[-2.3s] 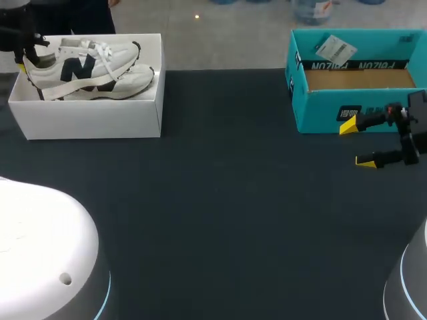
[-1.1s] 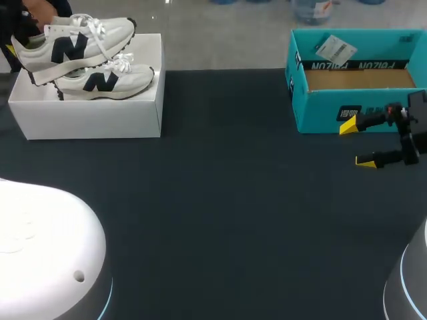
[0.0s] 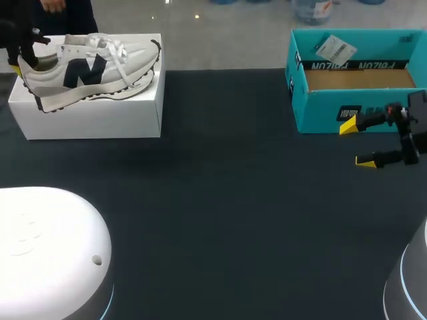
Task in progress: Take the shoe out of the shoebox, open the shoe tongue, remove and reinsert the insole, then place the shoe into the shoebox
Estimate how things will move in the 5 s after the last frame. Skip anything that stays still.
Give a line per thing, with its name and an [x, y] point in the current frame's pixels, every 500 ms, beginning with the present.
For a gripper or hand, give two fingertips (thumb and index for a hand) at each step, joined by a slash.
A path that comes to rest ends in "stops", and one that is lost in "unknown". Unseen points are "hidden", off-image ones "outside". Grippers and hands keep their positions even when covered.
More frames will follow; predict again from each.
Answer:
white sneaker with black N logo: [88, 71] [116, 97] [144, 124] [168, 146] [179, 157] [193, 180] [208, 200] [217, 217] [218, 225] stops
robot's left gripper: [30, 78]/[26, 77] [52, 100]/[48, 99] [76, 130]/[72, 129] [99, 146]/[94, 144] [107, 152]/[103, 151] [127, 180]/[122, 178] [148, 202]/[144, 200] [156, 213]/[152, 211] [170, 219]/[150, 211] [177, 204]/[140, 200] [162, 189]/[125, 194]

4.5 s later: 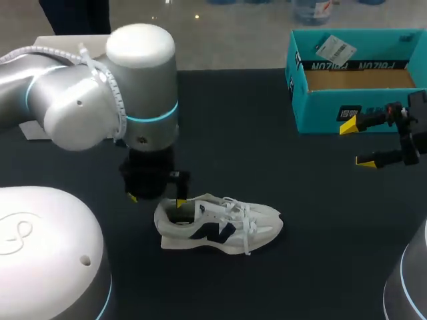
human hand on the left: outside outside outside outside outside outside outside [75, 1]/[71, 3] [68, 2]/[67, 10] [69, 9]/[68, 17] [70, 16]/[68, 25]
robot's left gripper: [177, 204]/[140, 200] [162, 189]/[125, 194] [147, 172]/[112, 186] [125, 173]/[95, 198] [119, 173]/[100, 204] [118, 190]/[104, 219] [121, 183]/[106, 210] [130, 191]/[123, 219] [148, 205]/[146, 233] [155, 213]/[154, 242] [163, 213]/[162, 242]

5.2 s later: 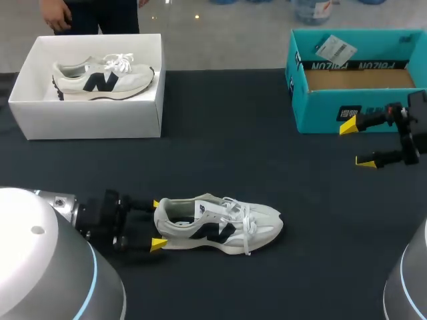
human hand on the left: [71, 19]/[69, 28] [71, 14]/[69, 23] [72, 10]/[70, 19] [61, 13]/[60, 21] [17, 25]/[16, 33] [27, 35]/[25, 44] [129, 16]/[126, 27] [229, 35]/[223, 43] outside outside outside
human hand on the right: [139, 2]/[140, 7] [140, 2]/[140, 7] [140, 3]/[141, 8] [134, 2]/[138, 10] [83, 12]/[90, 23] [84, 2]/[86, 7] outside outside outside outside outside
robot's left gripper: [166, 213]/[166, 242] [173, 213]/[174, 241] [177, 214]/[178, 243] stops
robot's right gripper: [341, 133]/[355, 160] [341, 133]/[355, 160] [341, 133]/[355, 160] [341, 133]/[355, 160] [341, 133]/[355, 160] [321, 142]/[340, 167] [261, 158]/[289, 180] [242, 162]/[271, 183] [219, 174]/[254, 189] [199, 177]/[236, 188] [201, 182]/[239, 191]

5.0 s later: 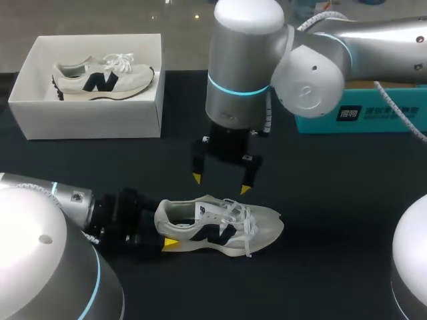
robot's right gripper: [201, 182]/[239, 191] [184, 204]/[222, 208] [180, 218]/[218, 217] [193, 217]/[229, 211] [202, 219]/[229, 213] [221, 212]/[222, 212] [248, 210]/[249, 210] [271, 217]/[272, 217] [286, 226]/[290, 226] [290, 221]/[304, 224] [262, 197]/[288, 201]

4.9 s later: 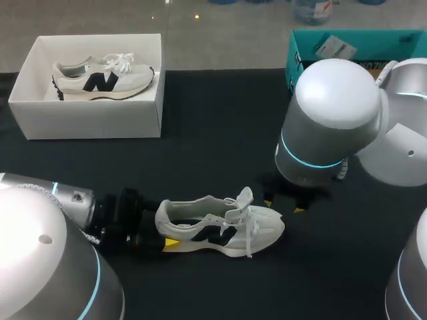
robot's right gripper: [272, 204]/[292, 208] [231, 177]/[269, 173] [221, 183]/[249, 165] [204, 188]/[215, 168] [202, 178]/[203, 177] [203, 182]/[203, 182] [199, 185]/[199, 185] [199, 208]/[199, 208] [208, 214]/[208, 214] [211, 222]/[211, 222] [210, 227]/[211, 218]

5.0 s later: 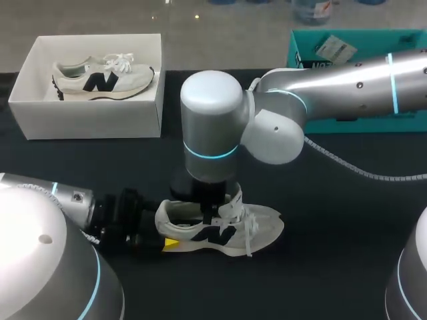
black insole with white logo: [220, 233] [220, 233] [219, 231] [219, 228] [219, 223] [214, 217] [210, 214] [208, 214] [207, 213] [206, 211] [204, 210]
robot's right gripper: [210, 227]/[211, 218] [207, 231]/[208, 224] [207, 228]/[207, 227] [205, 216]/[205, 216] [217, 210]/[217, 210] [218, 202]/[218, 201] [200, 200]/[200, 197] [201, 204]/[201, 193] [196, 204]/[195, 192] [192, 201]/[192, 199] [187, 196]/[186, 194]

